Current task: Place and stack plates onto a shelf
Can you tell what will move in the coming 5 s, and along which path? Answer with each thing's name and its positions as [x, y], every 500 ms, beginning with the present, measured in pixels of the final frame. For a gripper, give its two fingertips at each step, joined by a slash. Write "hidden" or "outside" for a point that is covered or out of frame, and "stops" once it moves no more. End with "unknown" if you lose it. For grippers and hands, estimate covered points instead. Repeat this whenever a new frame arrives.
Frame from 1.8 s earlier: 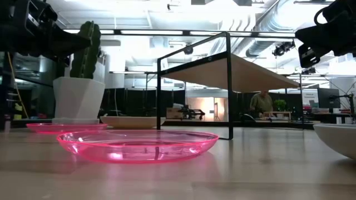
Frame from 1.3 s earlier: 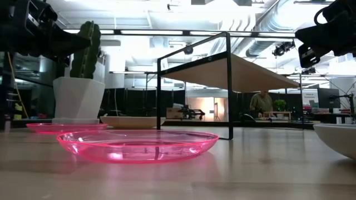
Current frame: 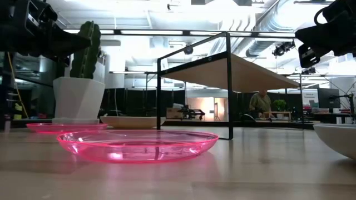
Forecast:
robot's right gripper: [297, 35]/[297, 35] [297, 36]/[297, 36] [297, 36]/[297, 36] [297, 36]/[297, 36] outside outside [332, 32]/[332, 32] outside outside [350, 126]/outside outside

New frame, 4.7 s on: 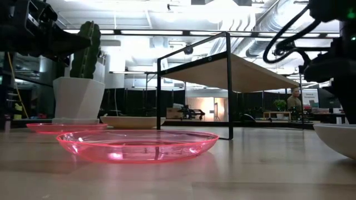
translucent pink plate: hidden hidden [350, 121] [343, 126] [341, 136] [343, 138] [343, 138] [345, 138] [341, 138] [330, 138] [319, 138]

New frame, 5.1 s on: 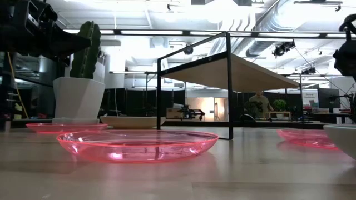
translucent pink plate: [317, 138] [310, 137] [303, 136] [300, 128] [312, 93] [286, 44] [261, 38] [258, 54] [258, 62] [259, 70] [259, 71]
robot's right gripper: [353, 119]/[355, 122] [337, 127]/[344, 133] [334, 138]/[335, 139] [318, 123]/[318, 123] [325, 93]/[325, 93] [300, 24]/[300, 24] [284, 37]/[284, 37] [275, 58]/[275, 58] [274, 65]/[274, 65] [275, 69]/[275, 69] [276, 68]/[276, 68]

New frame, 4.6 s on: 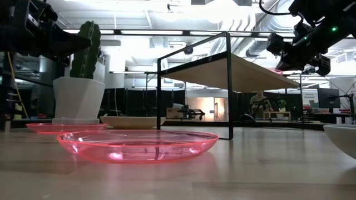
robot's left gripper: [92, 43]/[92, 43] [92, 43]/[92, 43] [92, 44]/[92, 43] [92, 44]/[92, 44] [92, 43]/[92, 43] [92, 43]/[92, 43] [92, 43]/[92, 43] [92, 43]/[92, 43] [92, 43]/[92, 43] [92, 41]/[92, 41] [95, 33]/[95, 32]
robot's right gripper: [276, 70]/[276, 70] [270, 64]/[270, 64] [238, 45]/[238, 45] [225, 55]/[225, 55] [235, 75]/[235, 75] [238, 78]/[238, 78] [240, 78]/[240, 78] [220, 49]/[220, 49] [244, 27]/[244, 27] [250, 25]/[250, 25] [249, 25]/[249, 25]

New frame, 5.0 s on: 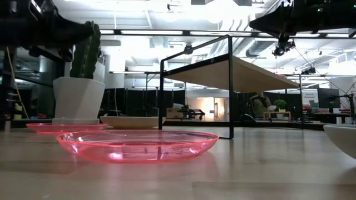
white plate: hidden hidden hidden hidden hidden [100, 4] [174, 25] [208, 47] [223, 58] [231, 57] [229, 57]
robot's left gripper: [95, 33]/[95, 32] [78, 48]/[63, 34] [14, 100]/outside outside outside [103, 13]/[103, 12] [171, 26]/[171, 26] [193, 55]/[193, 54] [200, 55]/[201, 54] [189, 39]/[190, 37] [163, 11]/[163, 11]
robot's right gripper: [249, 25]/[249, 25] [249, 27]/[249, 27] [249, 34]/[249, 34] [249, 36]/[249, 36] [248, 38]/[248, 38] [248, 38]/[248, 38] [248, 30]/[248, 30] [248, 22]/[248, 22] [248, 23]/[248, 23] [242, 35]/[242, 35] [228, 54]/[228, 54]

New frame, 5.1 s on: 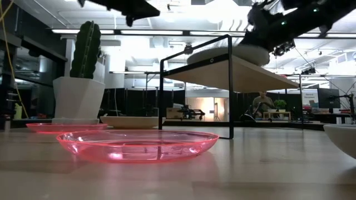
robot's left gripper: [159, 13]/[159, 13] outside [148, 1]/[148, 1] [148, 2]/[148, 2] [141, 21]/[141, 21] [132, 21]/[132, 21] [132, 18]/[132, 18] [132, 17]/[132, 17] outside outside [124, 1]/[124, 1]
robot's right gripper: [226, 59]/[226, 59] [214, 70]/[214, 70] [211, 75]/[211, 75] [211, 66]/[211, 66] [220, 37]/[220, 37] outside outside outside outside [303, 4]/[303, 4] outside

